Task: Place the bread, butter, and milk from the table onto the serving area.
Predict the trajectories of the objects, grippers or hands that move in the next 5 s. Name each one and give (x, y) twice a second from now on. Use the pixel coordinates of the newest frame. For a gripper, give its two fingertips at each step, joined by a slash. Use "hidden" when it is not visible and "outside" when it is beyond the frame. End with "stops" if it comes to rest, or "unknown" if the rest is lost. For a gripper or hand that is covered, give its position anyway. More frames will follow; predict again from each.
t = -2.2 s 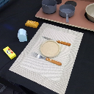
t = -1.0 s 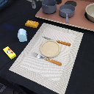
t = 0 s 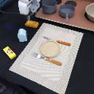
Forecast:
toy bread loaf: (32, 24) (32, 24) (32, 24) (32, 24) (33, 23) (36, 23) (38, 29) (41, 32) (45, 36) (48, 42) (51, 47)
gripper: (29, 17)/(35, 11) (30, 23)/(35, 17) (30, 27)/(35, 20) (31, 26)/(35, 22) (32, 25)/(35, 22) (34, 24)/(38, 20) (36, 31)/(40, 27) (38, 34)/(44, 30) (42, 37)/(48, 34) (44, 43)/(52, 40) (47, 49)/(55, 47)

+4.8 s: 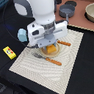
toy bread loaf: (50, 47) (52, 48) (52, 48) stops
gripper: (46, 47)/(53, 45) (48, 50)/(56, 47) (45, 47)/(56, 43) (35, 44)/(47, 41) (23, 45)/(37, 43) (12, 45)/(26, 43) (3, 42)/(18, 39) (2, 45)/(15, 38) (3, 49)/(15, 41) (3, 52)/(15, 45) (1, 54)/(13, 47)

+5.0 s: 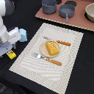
yellow butter box: (10, 53) (10, 53) (10, 53) (13, 50) (19, 44) (27, 49) (33, 58) (39, 67) (41, 71) stops
gripper: (1, 54)/(13, 47) (3, 53)/(11, 48) (6, 52)/(10, 49) (8, 48)/(14, 45) (14, 43)/(20, 40) (20, 47)/(27, 43) (27, 56)/(33, 52) (33, 65)/(38, 61) (36, 70)/(41, 66) (33, 70)/(43, 62) (28, 59)/(41, 50)

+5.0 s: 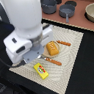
light blue milk carton: hidden hidden hidden hidden (22, 35) (22, 35) (22, 35) (22, 35) (22, 35) (28, 33) (38, 24)
gripper: (28, 59)/(41, 50) (23, 49)/(36, 40) (20, 42)/(33, 34) (20, 37)/(30, 28) (20, 33)/(26, 23) (22, 30)/(25, 20) (23, 33)/(24, 23) (23, 37)/(25, 27) (22, 38)/(23, 32) (26, 36)/(27, 30) (38, 24)/(39, 19)

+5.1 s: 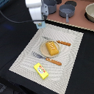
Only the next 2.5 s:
light blue milk carton: (40, 22) (49, 21) (56, 25) (57, 27) (57, 30) (57, 30)
gripper: (41, 23)/(41, 18) (49, 22)/(48, 17) (57, 26)/(56, 21) (58, 30)/(57, 25) (56, 33)/(55, 26) (58, 27)/(56, 19)

